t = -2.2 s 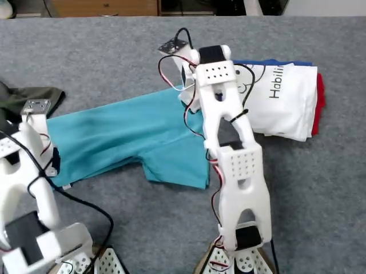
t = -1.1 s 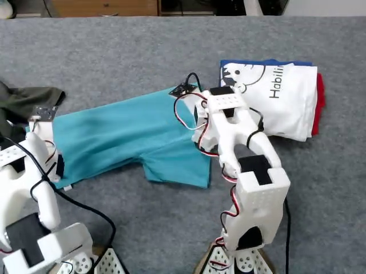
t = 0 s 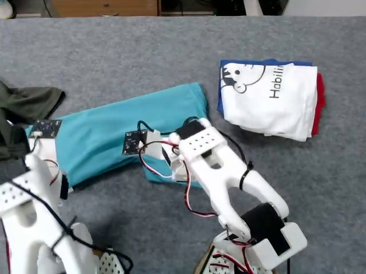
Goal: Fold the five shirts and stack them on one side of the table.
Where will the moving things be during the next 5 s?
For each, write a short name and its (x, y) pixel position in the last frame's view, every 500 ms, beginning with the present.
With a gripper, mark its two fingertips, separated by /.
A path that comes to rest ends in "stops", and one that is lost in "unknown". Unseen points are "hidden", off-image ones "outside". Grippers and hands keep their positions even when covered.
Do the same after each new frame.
teal shirt: (122, 138) (122, 138) (122, 138) (122, 138) (122, 138) (122, 138) (119, 137) (116, 137) stops
right gripper: (179, 167)/(182, 180) (176, 175)/(178, 189) (176, 176)/(178, 189) (175, 180)/(177, 189) (172, 179)/(174, 185) (166, 169)/(168, 174) (161, 148)/(164, 154) (157, 128)/(159, 133) (150, 116)/(155, 125) (146, 102)/(154, 114) (155, 108)/(162, 120)

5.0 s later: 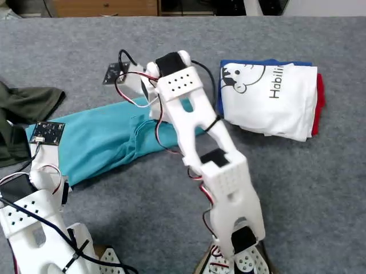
left gripper: (64, 192)/(56, 191) (64, 192)/(56, 191) (64, 192)/(56, 191) (64, 192)/(56, 191) (64, 192)/(56, 191) (64, 192)/(56, 191) (64, 192)/(56, 191) (59, 184)/(49, 185) (52, 174)/(41, 178) (45, 163)/(33, 170) (50, 167)/(32, 175)
right gripper: (155, 108)/(162, 120) (165, 112)/(170, 121) (162, 96)/(168, 106) (140, 111)/(145, 121) (134, 109)/(139, 120) (135, 118)/(141, 131) (132, 121)/(137, 132) (132, 116)/(137, 126) (134, 108)/(139, 118) (136, 101)/(141, 111) (136, 99)/(141, 109)

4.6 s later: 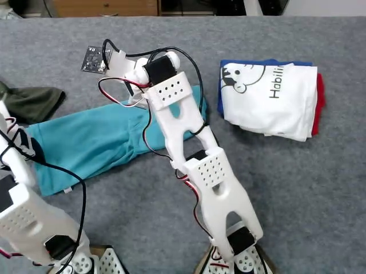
teal shirt: (114, 136) (114, 136) (114, 136) (119, 133) (139, 126) (151, 122) (153, 123) (153, 124) (153, 124) (154, 123) (158, 117)
left gripper: (44, 161)/(31, 168) (51, 168)/(33, 176) (43, 168)/(38, 171) (59, 146)/(54, 148) (122, 120)/(117, 120) (169, 112)/(163, 112) (191, 108)/(178, 113) (144, 91)/(128, 97) (84, 111)/(69, 117) (78, 124)/(63, 129) (79, 125)/(64, 130)
right gripper: (136, 99)/(141, 109) (136, 99)/(141, 109) (136, 99)/(141, 109) (160, 84)/(166, 94) (237, 67)/(244, 78) (282, 63)/(290, 73) (288, 63)/(296, 73) (252, 69)/(259, 80) (154, 102)/(161, 116) (150, 115)/(156, 126) (180, 97)/(185, 103)

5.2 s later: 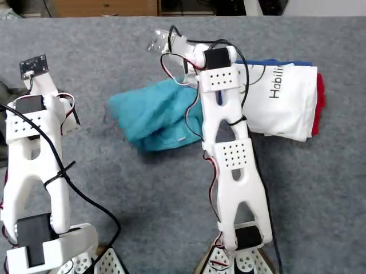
left gripper: (79, 125)/(64, 131) (105, 115)/(91, 120) (130, 105)/(116, 110) (128, 106)/(115, 112) (124, 107)/(113, 113) (119, 107)/(110, 112) (115, 107)/(106, 112) (116, 105)/(101, 112) (117, 103)/(97, 111) (118, 105)/(98, 112) (119, 109)/(100, 116)
right gripper: (193, 90)/(197, 94) (183, 88)/(189, 96) (172, 92)/(179, 100) (188, 92)/(193, 96) (195, 99)/(200, 103) (198, 110)/(204, 114) (201, 118)/(208, 123) (203, 116)/(212, 123) (205, 116)/(216, 124) (197, 119)/(213, 124) (182, 121)/(201, 124)

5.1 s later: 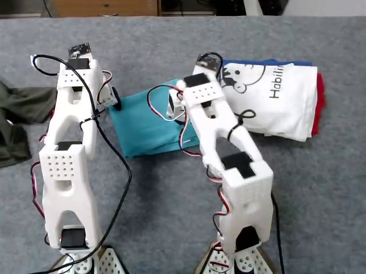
teal shirt: (158, 118) (158, 117) (157, 116) (153, 107) (173, 88) (240, 75) (265, 84) (280, 98) (283, 101) stops
left gripper: (120, 109)/(100, 116) (125, 107)/(106, 115) (122, 106)/(114, 108) (116, 95)/(111, 96) (134, 79)/(129, 81) (199, 65)/(193, 69) (222, 64)/(217, 73) (235, 65)/(229, 82) (194, 51)/(185, 66) (119, 87)/(108, 100) (44, 123)/(31, 134)
right gripper: (181, 123)/(200, 126) (181, 124)/(199, 126) (188, 122)/(194, 123) (186, 111)/(193, 111) (203, 86)/(209, 87) (271, 80)/(277, 83) (292, 85)/(301, 90) (301, 92)/(315, 100) (296, 81)/(311, 90) (253, 81)/(268, 87) (210, 81)/(224, 84)

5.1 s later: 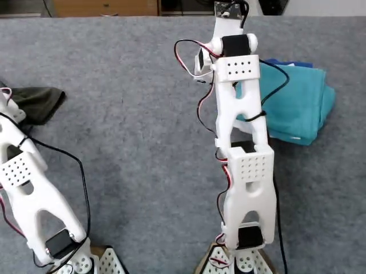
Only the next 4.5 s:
dark olive shirt: (22, 119) (22, 119) (22, 119) (22, 118) (22, 121) (19, 147) (14, 186) (15, 194) (17, 193) (17, 192)
left gripper: (29, 130)/(16, 140) (30, 138)/(17, 148) (31, 146)/(17, 155) (22, 144)/(16, 149) (15, 139)/(10, 144) outside outside outside outside (11, 162)/(1, 172)
right gripper: (202, 81)/(216, 83) (200, 82)/(213, 84) (197, 83)/(211, 85) (196, 83)/(209, 86) (191, 84)/(204, 86) (167, 90)/(181, 90) (153, 97)/(166, 95) (150, 100)/(163, 97) (150, 101)/(163, 99) (147, 102)/(160, 100)

